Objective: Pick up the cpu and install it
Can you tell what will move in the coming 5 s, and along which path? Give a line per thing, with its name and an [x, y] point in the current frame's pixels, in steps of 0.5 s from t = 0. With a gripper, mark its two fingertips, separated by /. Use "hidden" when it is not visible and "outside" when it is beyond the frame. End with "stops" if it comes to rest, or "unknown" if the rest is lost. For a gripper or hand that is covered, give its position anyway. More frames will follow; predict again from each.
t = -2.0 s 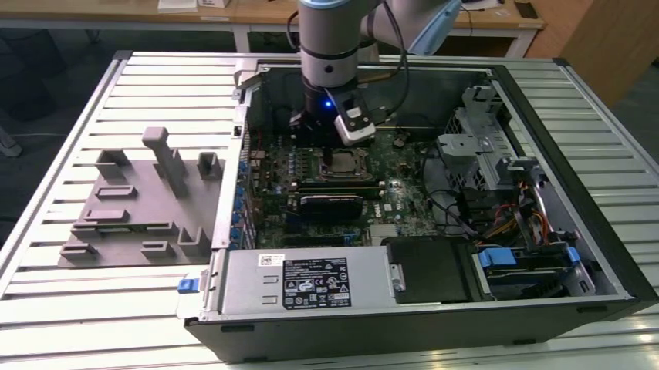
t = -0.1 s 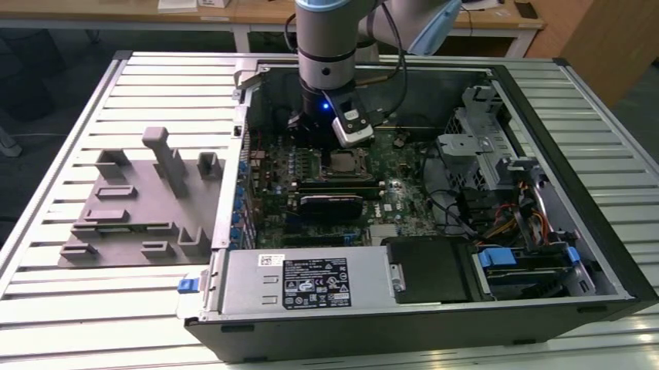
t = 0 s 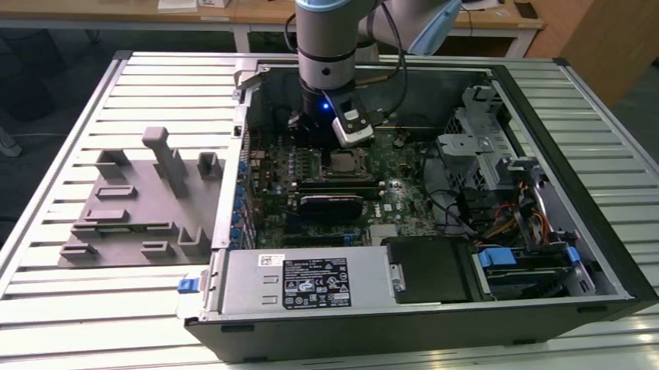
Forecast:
gripper: [327, 162]/[326, 162] [327, 162]/[327, 162] [328, 162]/[327, 162] [329, 162]/[328, 162] [329, 161]/[328, 161] [329, 158]/[329, 158] [329, 154]/[329, 154] [329, 154]/[329, 154] [334, 154]/[334, 154] [342, 154]/[341, 154] [345, 154]/[345, 154]

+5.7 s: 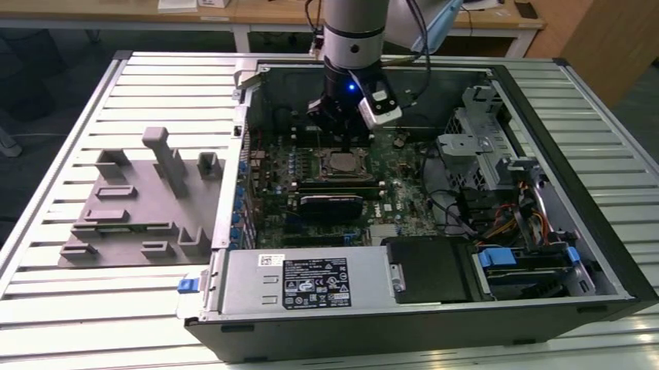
metal CPU socket lever: [339, 142] [338, 141] [338, 140] [338, 140] [337, 139] [336, 138] [332, 137] [328, 135] [325, 134] stops
gripper: [346, 149]/[345, 149] [346, 146]/[346, 146] [346, 145]/[346, 145] [346, 145]/[346, 145] [345, 145]/[345, 145] [341, 146]/[341, 145] [335, 146]/[335, 146] [327, 146]/[327, 146] [320, 146]/[320, 146] [314, 146]/[314, 146] [308, 146]/[308, 146]

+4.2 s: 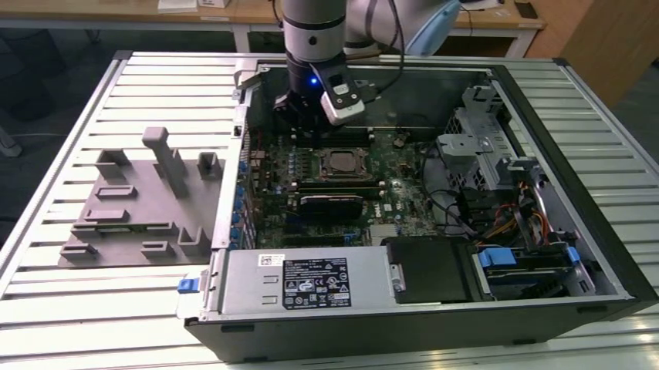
gripper: [318, 146]/[318, 146] [311, 146]/[311, 146] [307, 145]/[307, 145] [307, 141]/[306, 141] [307, 137]/[306, 137] [307, 132]/[306, 132] [307, 127]/[306, 127] [307, 123]/[306, 123] stops

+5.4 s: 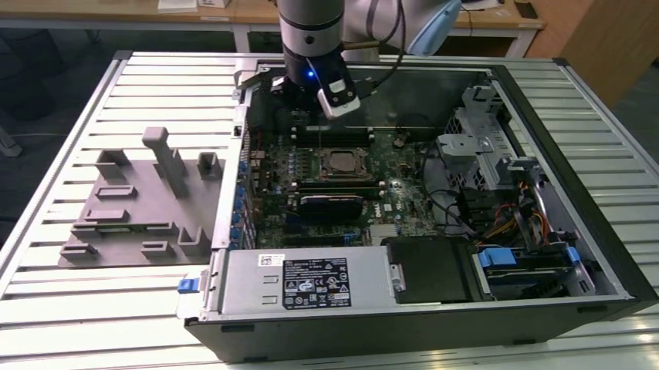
metal CPU socket lever: [320, 134] [326, 134] [335, 139] stops
gripper: [315, 121]/[315, 121] [322, 121]/[321, 121] [325, 121]/[325, 121] [325, 121]/[325, 121] [326, 122]/[326, 122] [329, 124]/[328, 124] [330, 125]/[330, 125] [332, 127]/[332, 127] [333, 129]/[333, 129] stops

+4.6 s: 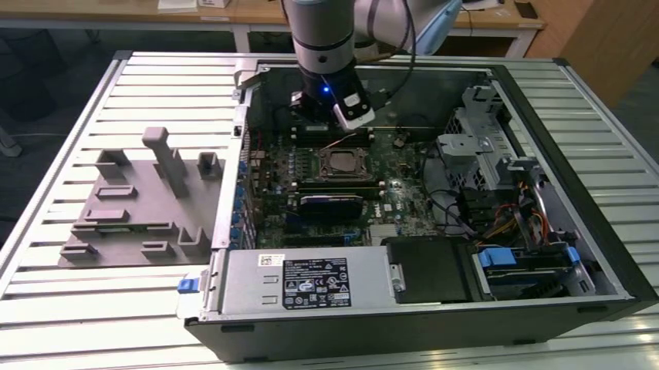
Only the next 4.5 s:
gripper: [334, 131]/[334, 131] [336, 133]/[335, 133] [337, 134]/[337, 134] [339, 136]/[339, 136] [341, 137]/[341, 137] [342, 139]/[342, 139] [344, 140]/[344, 140] stops

